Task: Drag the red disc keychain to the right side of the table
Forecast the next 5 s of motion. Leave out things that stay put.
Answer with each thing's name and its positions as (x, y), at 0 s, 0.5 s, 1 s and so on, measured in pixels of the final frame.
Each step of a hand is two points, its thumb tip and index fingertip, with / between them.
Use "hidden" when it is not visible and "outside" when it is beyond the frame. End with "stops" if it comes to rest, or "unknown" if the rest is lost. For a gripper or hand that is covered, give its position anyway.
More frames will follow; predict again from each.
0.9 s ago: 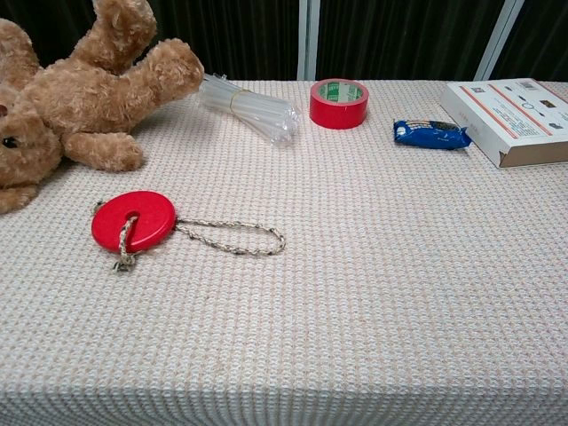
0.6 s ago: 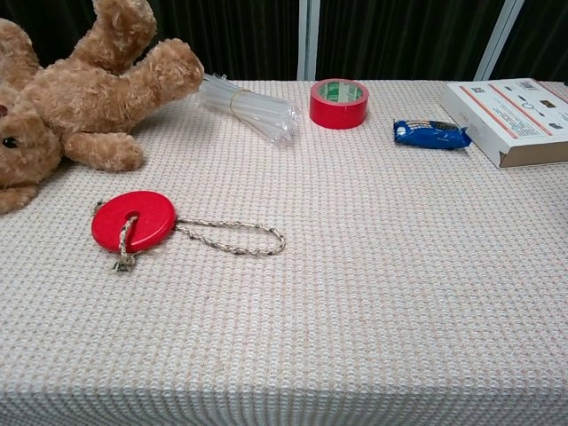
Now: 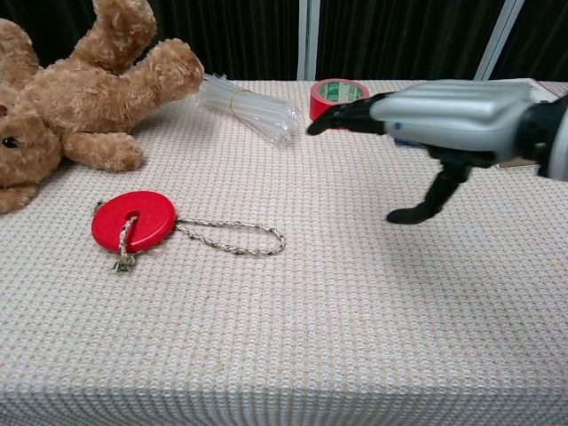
red disc keychain with rope loop: (138, 223) (138, 223) (138, 223) (138, 223) (138, 223) (138, 223) (138, 223) (139, 221) (171, 222) (302, 218) (375, 223)
five-fingered robot hand: (390, 217)/(310, 131) (277, 245)/(207, 177) (266, 264)/(200, 202) (264, 262)/(222, 230) (262, 260)/(246, 246) (264, 258)/(260, 252) (262, 239)/(259, 234) (280, 211)/(278, 205) (322, 181)/(318, 174) (459, 133)/(455, 123) outside

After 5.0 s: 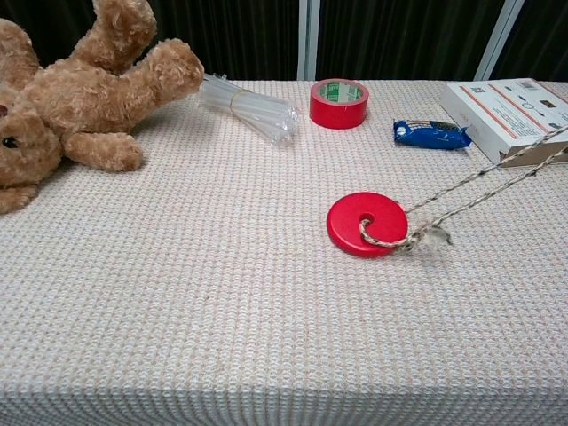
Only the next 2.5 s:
red disc keychain with rope loop: (372, 224) (421, 218) (495, 215) (525, 214) stops

